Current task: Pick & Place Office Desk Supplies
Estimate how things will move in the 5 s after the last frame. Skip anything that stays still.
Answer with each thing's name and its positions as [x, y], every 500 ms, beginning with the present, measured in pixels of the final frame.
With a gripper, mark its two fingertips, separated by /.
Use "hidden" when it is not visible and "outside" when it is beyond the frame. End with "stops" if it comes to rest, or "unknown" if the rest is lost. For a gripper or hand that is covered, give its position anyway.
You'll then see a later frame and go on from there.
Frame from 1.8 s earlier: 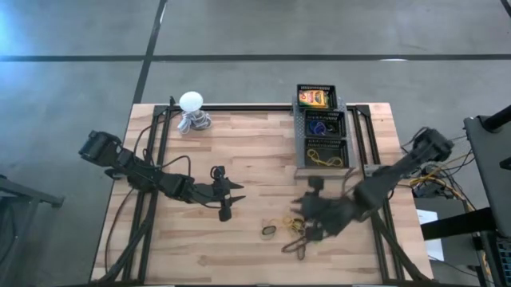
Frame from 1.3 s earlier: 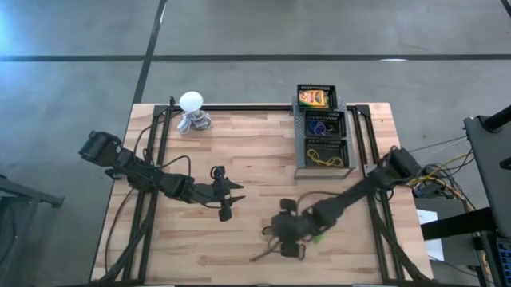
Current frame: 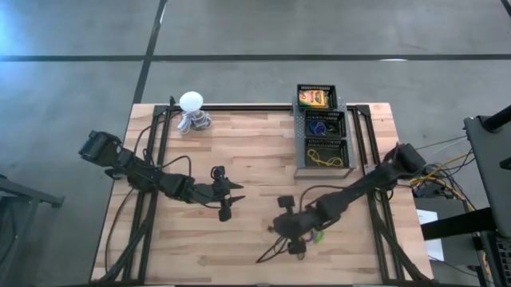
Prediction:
thin dark hair tie: [272, 230] hidden hidden hidden hidden [328, 154] [328, 154] [328, 154] hidden [328, 154] [328, 154]
green carabiner clip: [319, 236] [319, 236] [319, 236] [319, 236] [319, 236] [319, 236] hidden hidden [305, 134] hidden hidden
robot's right gripper: [275, 229]/[275, 229] [313, 165]/[313, 165] [332, 153]/[332, 153] [332, 146]/[337, 140] [311, 172]/[314, 164] [316, 232]/[317, 225] [322, 244]/[321, 235] [314, 247]/[314, 246] [296, 158]/[296, 157] [320, 124]/[321, 124] [326, 126]/[331, 123]

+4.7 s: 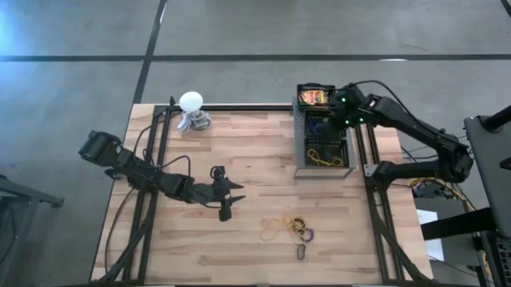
yellow rubber band: [273, 230] [273, 230] [273, 230] [273, 230] [273, 230] [273, 230] [273, 227] [281, 208] [310, 158] [318, 148] [319, 151]
robot's left gripper: [244, 187]/[245, 196] [244, 187]/[245, 196] [244, 187]/[245, 196] [249, 189]/[250, 198] [260, 196]/[261, 205] stops
robot's right gripper: [325, 126]/[326, 125] [323, 125]/[328, 120] [302, 171]/[305, 164] [297, 215]/[298, 210] [279, 230]/[278, 225] [277, 225]/[276, 216] [279, 222]/[279, 221] [281, 200]/[281, 200] [314, 144]/[314, 144] [326, 138]/[326, 138] [321, 146]/[326, 140]

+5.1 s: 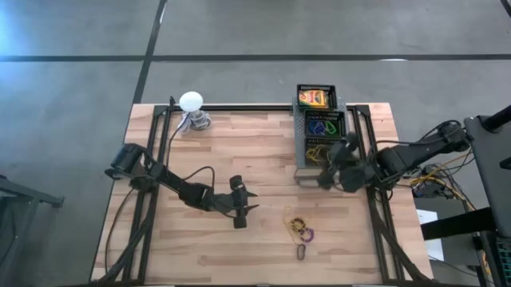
thin dark hair tie: [301, 252] [301, 252] [301, 252] hidden hidden [293, 199] [306, 158] hidden hidden hidden [321, 153]
robot's right gripper: [314, 154]/[319, 148] [300, 219]/[300, 212] [300, 260]/[298, 249] [302, 257]/[298, 249] [300, 252]/[299, 250] [294, 237]/[294, 237] [312, 152]/[312, 152] [318, 150]/[318, 149] [314, 150]/[317, 144] [311, 211]/[312, 207] [311, 234]/[313, 226]

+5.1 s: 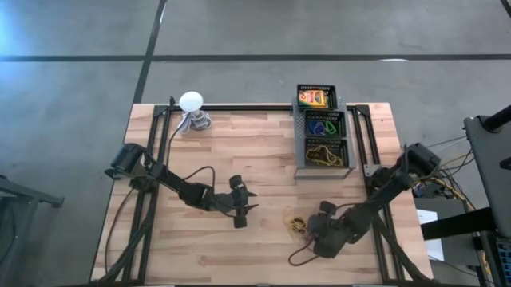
purple carabiner clip: [307, 235] [310, 235] [305, 218] [309, 158] [317, 130] [319, 127] stops
robot's right gripper: [311, 233]/[312, 225] [311, 231]/[311, 230] [303, 218]/[303, 217] [308, 149]/[309, 148] [326, 116]/[326, 115] [325, 122]/[325, 122] [321, 119]/[325, 114] [296, 182]/[298, 177] [294, 222]/[295, 215] [285, 226]/[286, 219] [288, 221]/[289, 221]

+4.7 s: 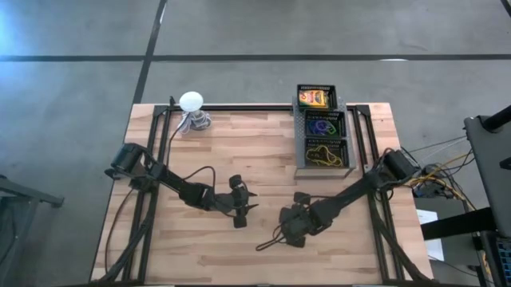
yellow rubber band: hidden hidden [288, 195] [304, 152] [319, 151] [324, 151] stops
robot's right gripper: [289, 221]/[290, 215] [282, 219]/[282, 219] [285, 184]/[285, 184] [309, 152]/[309, 152] [325, 153]/[325, 152] [316, 163]/[318, 157] [298, 221]/[298, 217] [310, 224]/[309, 219] [305, 223]/[305, 222] [299, 223]/[299, 223] [303, 225]/[303, 224]

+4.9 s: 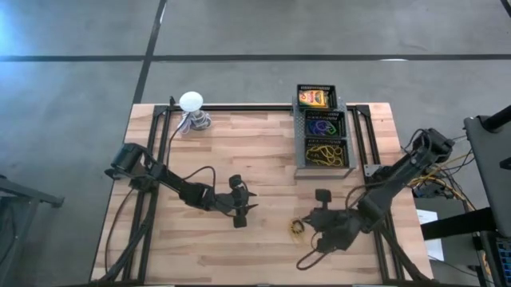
yellow rubber band: [297, 234] [297, 234] [297, 233] [297, 223] [304, 184] [314, 145] [317, 146] [321, 150] stops
robot's right gripper: [302, 220]/[302, 219] [303, 240]/[304, 233] [301, 239]/[301, 239] [295, 223]/[295, 223] [309, 163]/[309, 163] [324, 139]/[324, 139] [333, 145]/[333, 145] [338, 147]/[340, 145] [333, 147]/[335, 143] [295, 201]/[296, 191] [299, 227]/[301, 219]

